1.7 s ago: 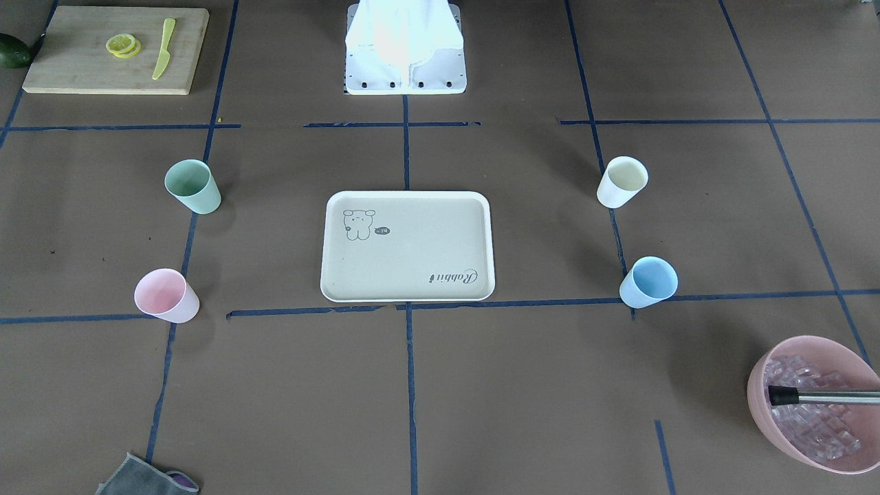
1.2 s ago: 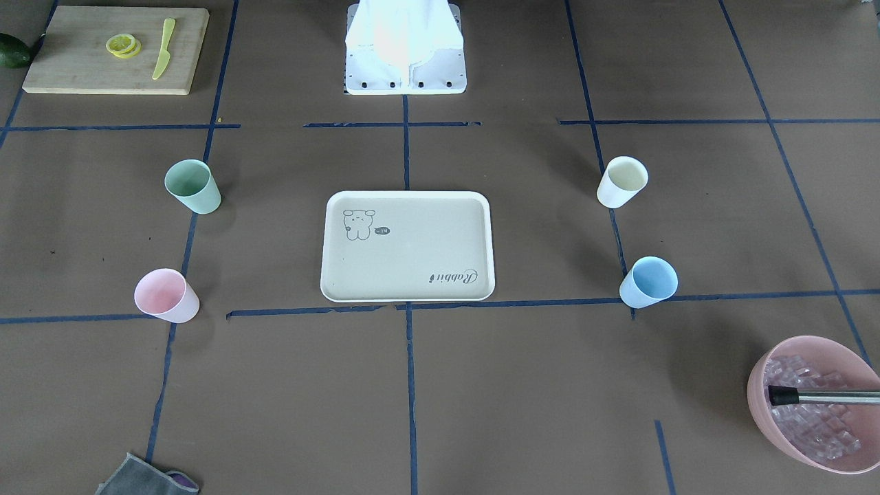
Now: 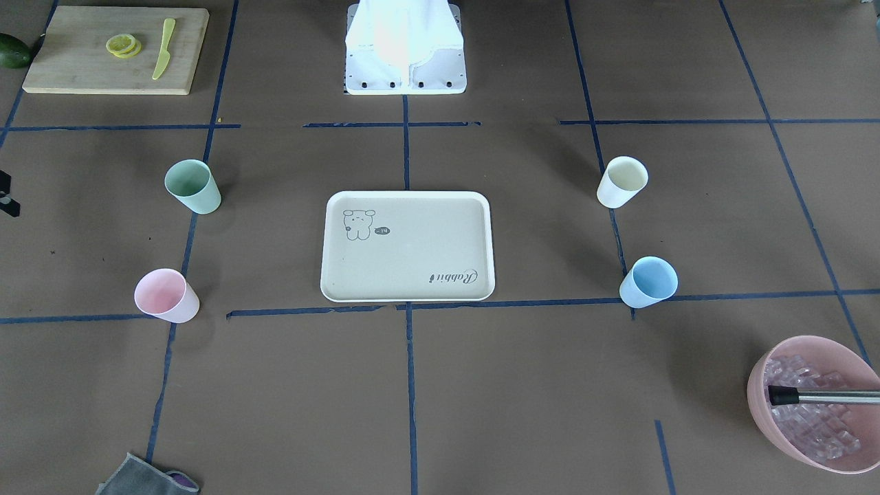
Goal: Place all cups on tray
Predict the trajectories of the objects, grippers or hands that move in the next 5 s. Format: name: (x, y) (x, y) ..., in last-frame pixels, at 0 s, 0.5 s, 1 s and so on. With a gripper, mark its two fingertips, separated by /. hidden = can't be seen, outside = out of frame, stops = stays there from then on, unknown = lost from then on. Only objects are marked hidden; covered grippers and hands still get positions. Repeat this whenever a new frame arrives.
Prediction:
pink cup: (166, 296) (166, 296) (166, 296) (167, 296) (168, 296) (194, 290) (261, 274) (305, 266) (336, 263) stops
robot's right gripper: (10, 211)/outside (138, 263)/(79, 278) (165, 287)/(105, 299) (158, 292)/(101, 303) (163, 293)/(124, 301) (156, 295)/(150, 297) (217, 281)/(216, 281) (315, 254)/(313, 254) (321, 257)/(320, 257) (324, 261)/(315, 259) (309, 269)/(262, 265)

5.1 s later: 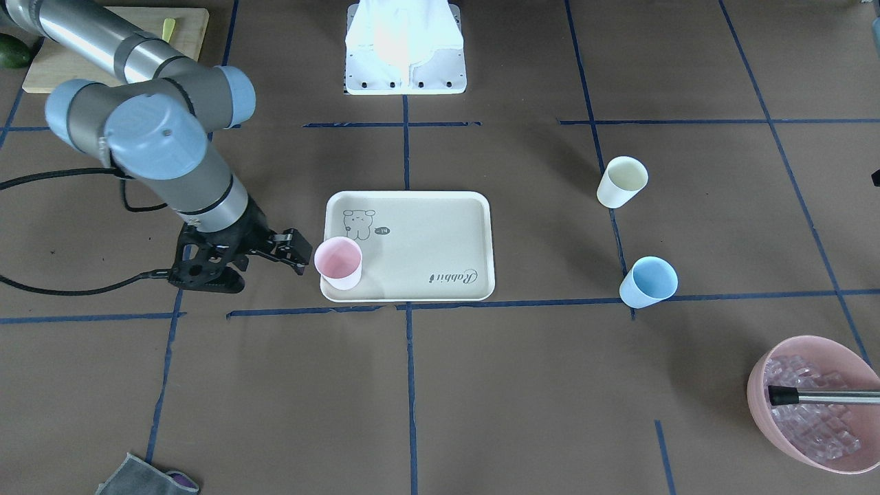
cream cup: (622, 182) (622, 182) (622, 182) (622, 182) (622, 182) (622, 182) (610, 181) (560, 180) (509, 179) (486, 190) (469, 199)
robot's left gripper: outside/(877, 183) outside/(847, 185) (783, 192)/(732, 190) (693, 176)/(650, 182) (668, 173)/(627, 182) (659, 171)/(619, 179) (638, 175)/(625, 178) (609, 164)/(608, 164) (529, 168)/(527, 169) (484, 187)/(483, 188) (484, 188)/(474, 192)
robot's right gripper: (301, 270)/(251, 267) (172, 284)/(114, 292) (58, 279)/outside (42, 275)/outside stops

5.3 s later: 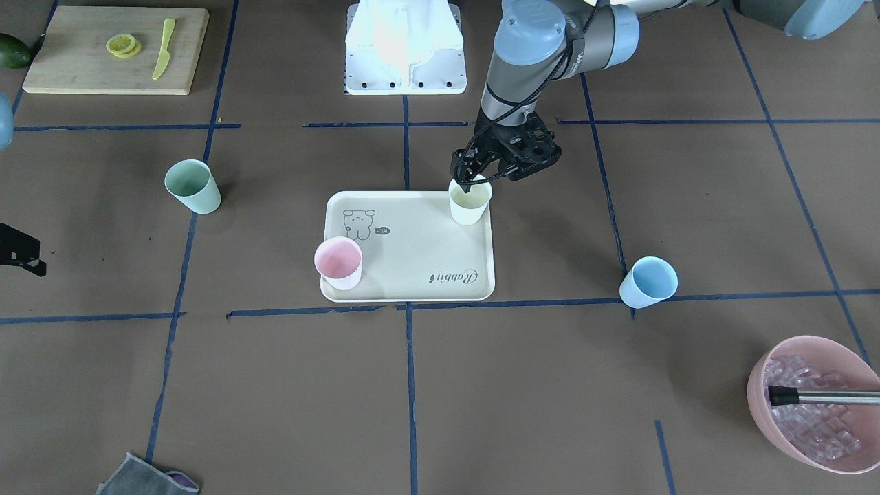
green cup: (193, 186) (193, 186) (193, 186) (193, 186) (197, 186) (213, 185) (229, 185) (267, 185) (330, 189) (342, 204) (352, 216)
robot's left gripper: (499, 174)/(465, 188) (543, 155)/(498, 167) (561, 154)/(515, 164) stops
robot's right gripper: (41, 270)/outside (73, 234)/(14, 245) (134, 183)/(80, 187) (176, 182)/(127, 182) (187, 178)/(141, 179) (182, 181)/(166, 182) (193, 183)/(191, 184) (253, 182)/(252, 182) (320, 187)/(319, 186) (338, 206)/(334, 205) (342, 207)/(326, 202)

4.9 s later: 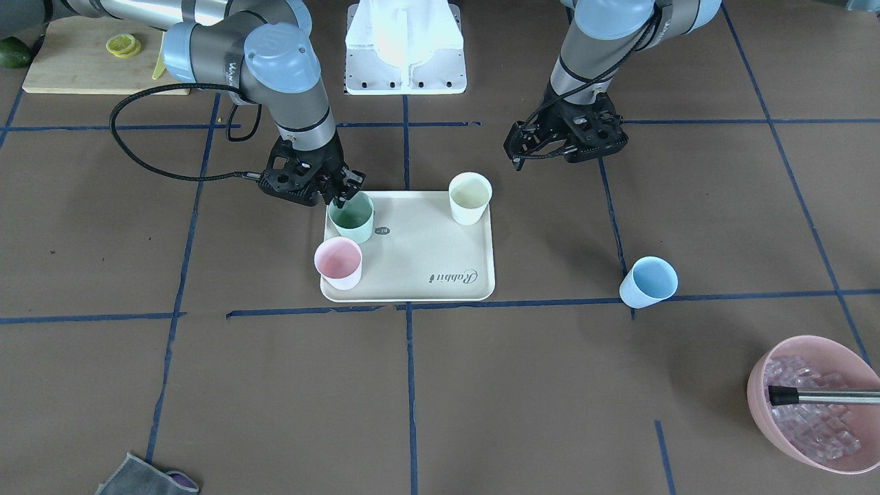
blue cup: (648, 282) (648, 282) (648, 282) (648, 282) (648, 282) (648, 282) (636, 281) (586, 278) (536, 276) (490, 271) (469, 266)
robot's left gripper: (562, 156)/(517, 167) (565, 158)/(519, 168) (619, 184)/(570, 192) (684, 230)/(634, 238) (696, 264)/(649, 271) (698, 274)/(655, 282) (679, 279)/(660, 284) (651, 277)/(650, 278) (576, 271)/(575, 272) (504, 265)/(502, 265) (483, 257)/(482, 257)
robot's right gripper: (341, 206)/(329, 203) (329, 213)/(284, 204) (215, 220)/(160, 219) (120, 217)/(60, 225) (111, 216)/(52, 224) stops

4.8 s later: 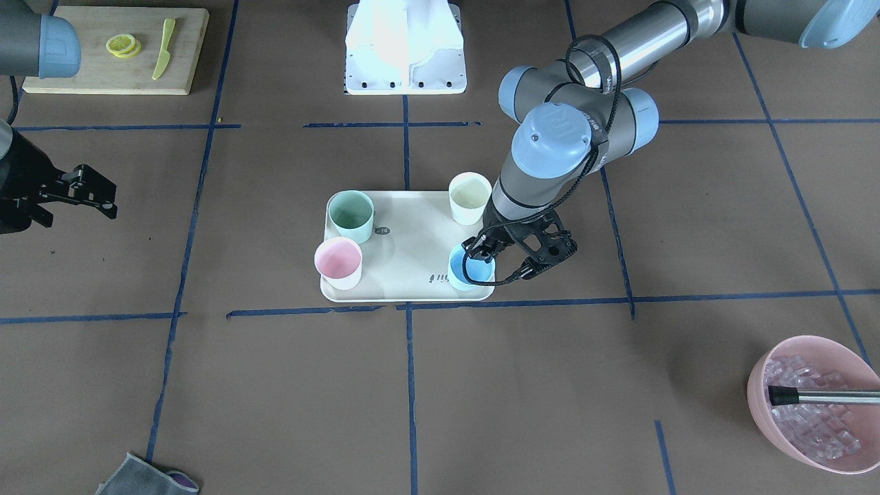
robot's left gripper: (486, 259)/(485, 259) (492, 252)/(479, 258) (568, 223)/(522, 238) (713, 219)/(660, 219) (863, 198)/(808, 190) outside/(871, 151) outside stops
robot's right gripper: (113, 214)/(53, 222) (112, 214)/(53, 222) (106, 213)/(46, 221) (37, 206)/outside outside outside outside stops

